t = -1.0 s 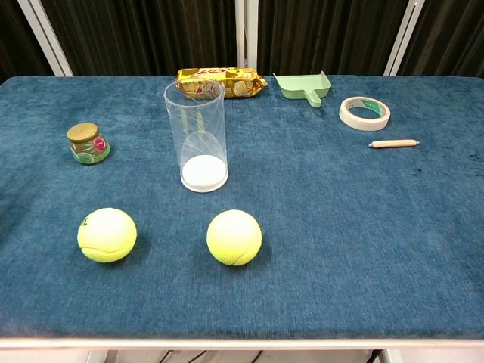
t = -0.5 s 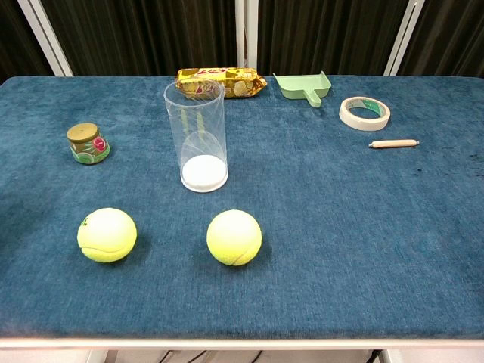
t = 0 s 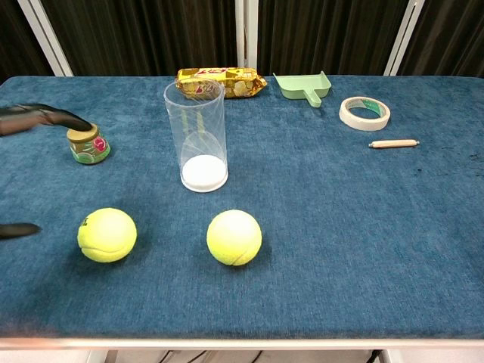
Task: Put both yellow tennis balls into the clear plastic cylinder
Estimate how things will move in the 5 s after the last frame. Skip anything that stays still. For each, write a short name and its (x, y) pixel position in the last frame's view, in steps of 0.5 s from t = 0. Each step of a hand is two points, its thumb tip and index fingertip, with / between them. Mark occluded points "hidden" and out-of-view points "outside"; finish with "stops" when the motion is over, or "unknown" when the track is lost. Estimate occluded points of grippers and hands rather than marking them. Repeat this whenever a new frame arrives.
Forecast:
yellow tennis ball: (107, 235) (107, 235) (101, 239) (101, 152) (138, 62) (170, 64) (184, 106) (197, 163) stops
five-fingered robot hand: (40, 228)/(92, 128) (98, 267)/(149, 181) (101, 268)/(129, 222) (107, 183)/(128, 132) (148, 91)/(162, 39) (180, 90)/(194, 35) (184, 97)/(203, 31) (183, 138)/(214, 65) (184, 228)/(237, 150) (209, 270)/(266, 192) (224, 272)/(263, 216)

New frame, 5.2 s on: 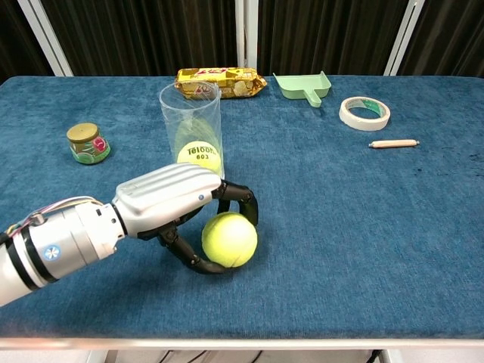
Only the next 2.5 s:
yellow tennis ball: (229, 240) (220, 135) (200, 92) (186, 85) (193, 129) (194, 129)
five-fingered robot hand: (225, 269)/(255, 225) (219, 171)/(248, 112) (204, 126)/(225, 68) (190, 102)/(204, 46) (167, 99)/(187, 26) (91, 113)/(119, 30)

